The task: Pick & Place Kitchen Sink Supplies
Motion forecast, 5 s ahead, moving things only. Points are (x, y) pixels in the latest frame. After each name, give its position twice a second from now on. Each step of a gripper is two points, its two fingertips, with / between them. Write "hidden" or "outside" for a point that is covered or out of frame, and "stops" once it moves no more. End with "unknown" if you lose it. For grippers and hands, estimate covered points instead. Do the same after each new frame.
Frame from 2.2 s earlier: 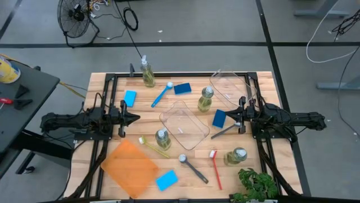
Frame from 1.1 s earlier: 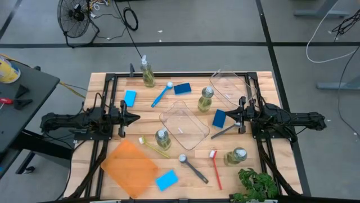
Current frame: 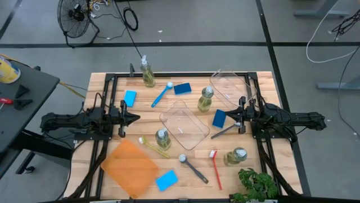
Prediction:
robot's left gripper: (140, 117)/(140, 118) (137, 112)/(137, 113) (133, 103)/(132, 104) (126, 98)/(126, 98) (120, 95)/(120, 96) (115, 94)/(115, 94) (118, 94)/(118, 94) (128, 97)/(128, 98) (131, 100)/(131, 100) stops
robot's right gripper: (225, 114)/(225, 113) (225, 112)/(225, 112) (228, 113)/(228, 113) (237, 97)/(237, 97) (241, 94)/(241, 94) (238, 91)/(238, 90) (232, 93)/(232, 92) (230, 96)/(230, 95) (229, 98)/(229, 97) (230, 92)/(230, 91) (222, 96)/(225, 91)

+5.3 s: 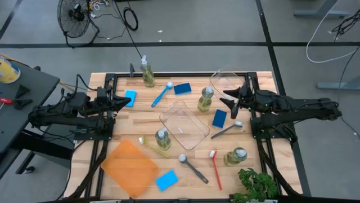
robot's right gripper: (219, 99)/(222, 92) (216, 100)/(220, 92) (213, 100)/(217, 92) (210, 99)/(215, 91) (208, 96)/(213, 89) (203, 96)/(208, 89) (203, 93)/(208, 86) (203, 92)/(208, 85) (204, 91)/(207, 87) stops

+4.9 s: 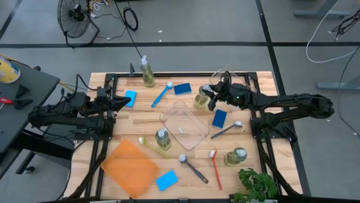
soap dispenser bottle: (202, 98) (202, 91) (211, 82) (222, 74) (229, 74) stops
robot's right gripper: (203, 89)/(205, 86) (203, 83)/(205, 80) (208, 68)/(211, 65) (226, 62)/(229, 59) (231, 62)/(235, 61) (233, 63)/(236, 63) (231, 62)/(234, 62) (228, 61)/(232, 60) (226, 62)/(232, 61) (225, 63)/(234, 60) (229, 59)/(241, 55)

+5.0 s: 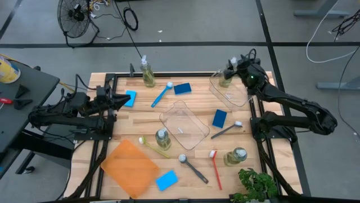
robot's left gripper: (131, 95)/(131, 97) (135, 91)/(138, 100) (139, 82)/(144, 91) (137, 71)/(144, 78) (137, 66)/(145, 71) (141, 63)/(148, 67) (141, 60)/(149, 64) (141, 59)/(149, 62) (140, 57)/(148, 60) (142, 58)/(149, 61) (146, 60)/(149, 62)
robot's right gripper: (229, 59)/(241, 55) (219, 70)/(227, 62) (214, 77)/(222, 68) stops

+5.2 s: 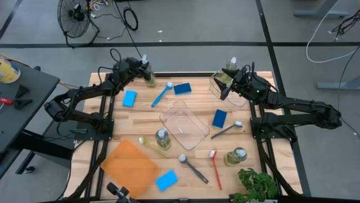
soap dispenser bottle: (148, 73) (155, 64) (163, 60) (173, 69) (183, 78) (194, 84) (195, 87) (195, 90) (195, 94) stops
robot's left gripper: (147, 60)/(151, 62) (154, 48)/(157, 51) (161, 47)/(164, 51) (175, 58)/(176, 62) (185, 67)/(187, 72) (197, 72)/(198, 76) (198, 74)/(199, 79) (201, 81)/(202, 85) stops
robot's right gripper: (214, 78)/(222, 69) (214, 78)/(222, 69) (214, 79)/(221, 70) (213, 80)/(220, 71) (220, 78)/(227, 68) stops

